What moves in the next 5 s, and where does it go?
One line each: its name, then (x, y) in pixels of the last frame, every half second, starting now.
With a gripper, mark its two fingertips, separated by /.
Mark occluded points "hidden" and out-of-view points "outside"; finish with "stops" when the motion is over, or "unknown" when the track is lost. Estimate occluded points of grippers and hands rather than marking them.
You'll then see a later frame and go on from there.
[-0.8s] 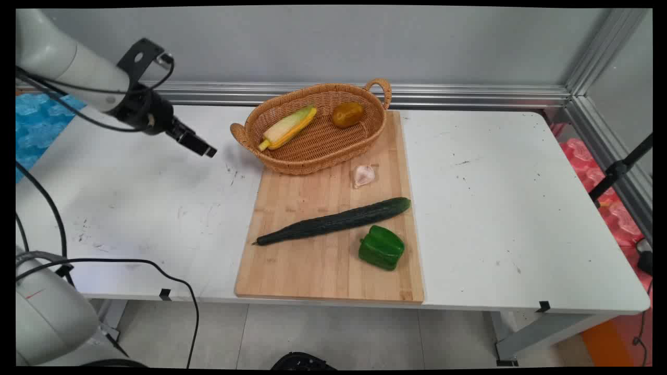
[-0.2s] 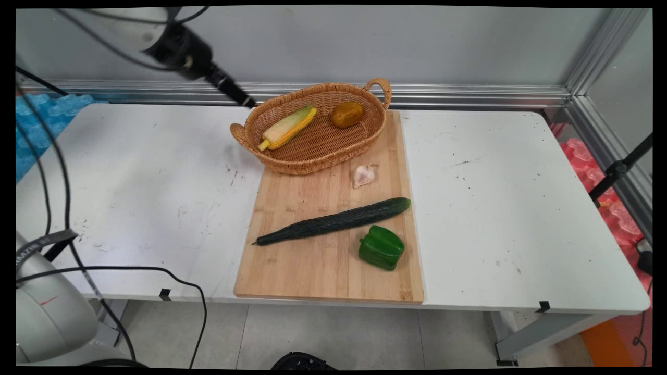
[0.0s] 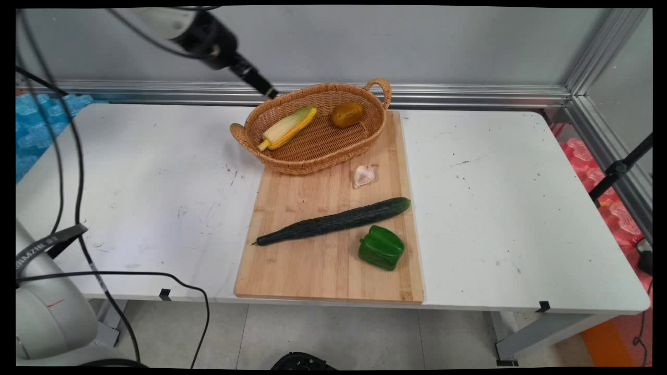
brown potato: (347, 115) (347, 115) (347, 115) (347, 115) (349, 115) (338, 114) (326, 112) (311, 128) (299, 169) (299, 208) (305, 232)
black robot gripper: (274, 96)/(274, 93) (320, 90)/(320, 85) (344, 104)/(341, 98) (355, 121)/(348, 108) (354, 125)/(348, 110) (339, 125)/(335, 109) (323, 126)/(320, 108) (304, 144)/(304, 122) (289, 185)/(296, 158) (287, 224)/(300, 195) (292, 250)/(309, 220)

